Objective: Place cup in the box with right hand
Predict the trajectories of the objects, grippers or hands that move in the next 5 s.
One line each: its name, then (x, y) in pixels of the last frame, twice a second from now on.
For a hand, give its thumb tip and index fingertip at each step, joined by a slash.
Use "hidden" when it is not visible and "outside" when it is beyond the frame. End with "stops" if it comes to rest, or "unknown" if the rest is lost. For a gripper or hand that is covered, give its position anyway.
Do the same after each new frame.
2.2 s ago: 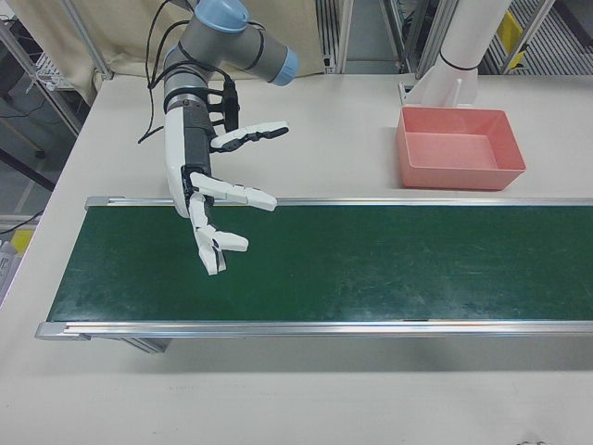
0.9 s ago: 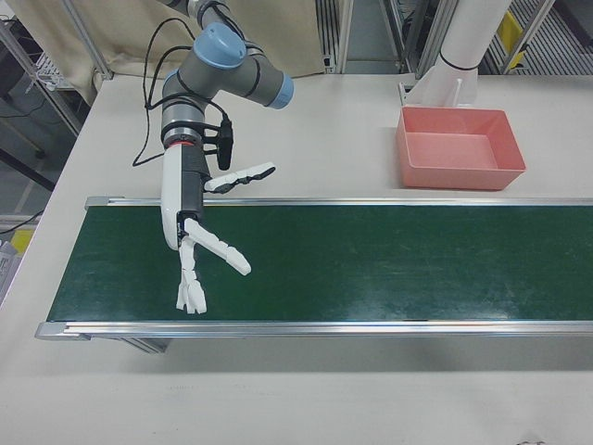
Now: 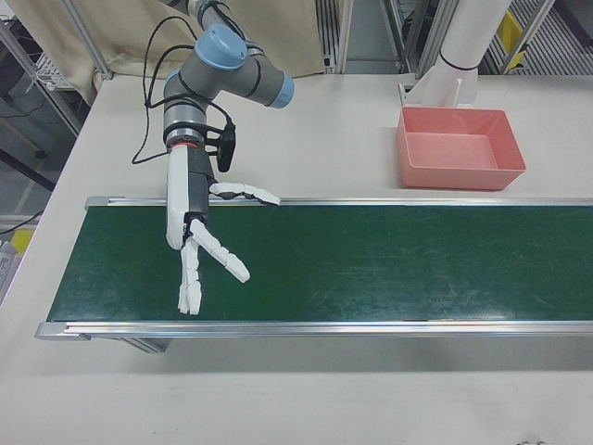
blue plastic cup: hidden hidden hidden hidden hidden hidden hidden hidden (587, 243) (571, 242) (545, 242)
white five-fingered robot hand: (279, 202)/(247, 279) (288, 198)/(259, 282) (293, 196)/(265, 287) (295, 195)/(266, 294) (298, 196)/(272, 298) (302, 198)/(282, 300) (308, 199)/(290, 296) (314, 202)/(297, 293) (319, 207)/(301, 292) (324, 213)/(304, 296) (327, 211)/(309, 295)

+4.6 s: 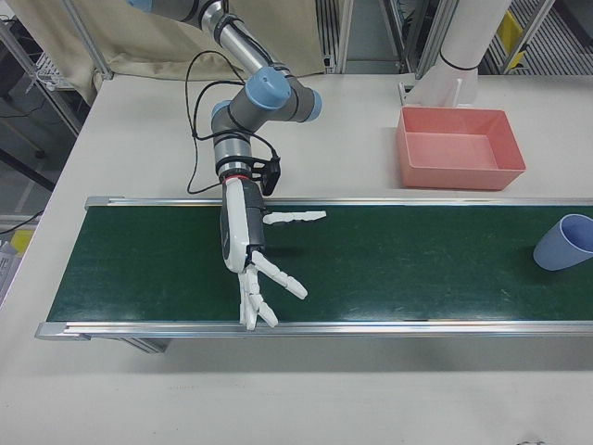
blue plastic cup: (567, 242) (537, 241) (507, 241) (475, 241) (444, 241) (413, 241) (381, 241) (349, 241) (327, 241) (326, 232) (353, 208)
white five-fingered robot hand: (325, 214)/(305, 297) (328, 210)/(311, 294) (332, 206)/(317, 291) (339, 203)/(328, 287) (343, 203)/(335, 284) (345, 203)/(337, 283) (347, 202)/(339, 283) (348, 201)/(341, 283) (352, 207)/(343, 288) (336, 208)/(347, 266) (351, 190)/(375, 232)

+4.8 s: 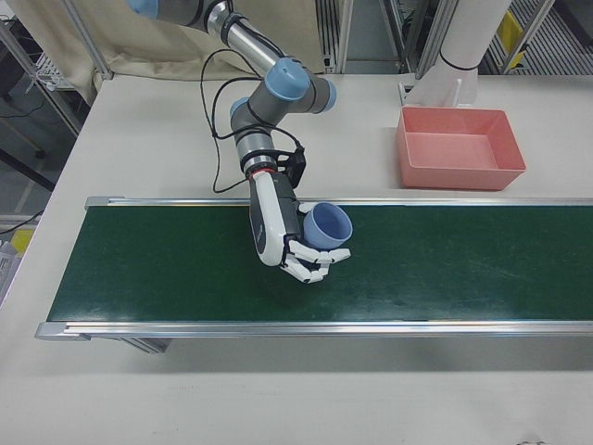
blue plastic cup: (327, 226) (379, 190) (430, 153) (482, 116) (479, 113) (482, 109) (478, 115) (449, 132) (429, 144) (428, 143) (427, 140)
white five-fingered robot hand: (326, 208)/(349, 253) (376, 172)/(402, 211) (426, 137)/(454, 168) (476, 102)/(506, 126) (472, 98)/(501, 120) (482, 86)/(506, 120) (504, 69)/(519, 123) (505, 67)/(523, 121) (506, 60)/(534, 121) (474, 61)/(506, 138) (435, 70)/(456, 155)

